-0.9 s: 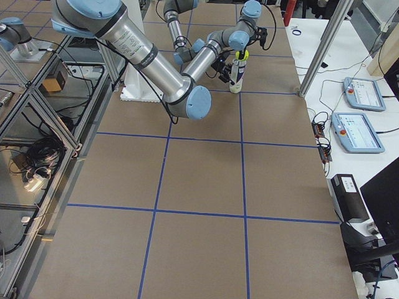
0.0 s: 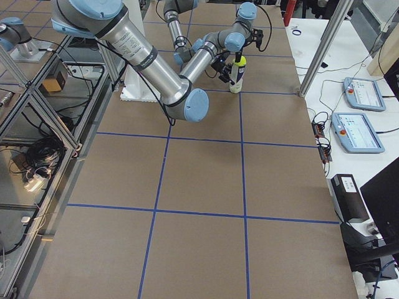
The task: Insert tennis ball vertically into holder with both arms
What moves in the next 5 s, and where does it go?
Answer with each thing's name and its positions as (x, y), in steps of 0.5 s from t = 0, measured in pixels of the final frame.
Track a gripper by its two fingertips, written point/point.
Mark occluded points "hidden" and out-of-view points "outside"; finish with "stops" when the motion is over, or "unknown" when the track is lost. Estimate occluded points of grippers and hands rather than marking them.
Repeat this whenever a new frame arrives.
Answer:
robot's left gripper: (238, 79)/(234, 85) (238, 79)/(234, 85) (238, 77)/(233, 85) (238, 77)/(233, 85) (238, 77)/(233, 85) (238, 77)/(233, 85) (238, 77)/(233, 85) (237, 77)/(232, 85) (234, 73)/(229, 81) (223, 63)/(217, 70) (223, 46)/(216, 52)
robot's right gripper: (239, 49)/(238, 62) (239, 48)/(237, 61) (238, 46)/(237, 60) (239, 47)/(239, 57) (239, 54)/(239, 54) (238, 58)/(238, 58) (237, 57)/(237, 57) (240, 51)/(240, 56) (248, 40)/(247, 55) (260, 36)/(258, 52) (275, 69)/(275, 86)

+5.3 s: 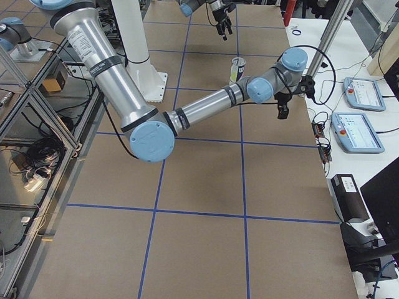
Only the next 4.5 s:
robot's left gripper: (231, 36)/(225, 41) (238, 15)/(235, 22) outside/(239, 4) outside outside outside outside stops
robot's right gripper: (278, 100)/(281, 117) (263, 145)/(268, 163) (241, 182)/(248, 201) (234, 196)/(238, 218) (226, 192)/(228, 215) (225, 189)/(226, 213) (226, 188)/(226, 211) (226, 187)/(226, 210) (222, 188)/(222, 212) (222, 188)/(221, 212)

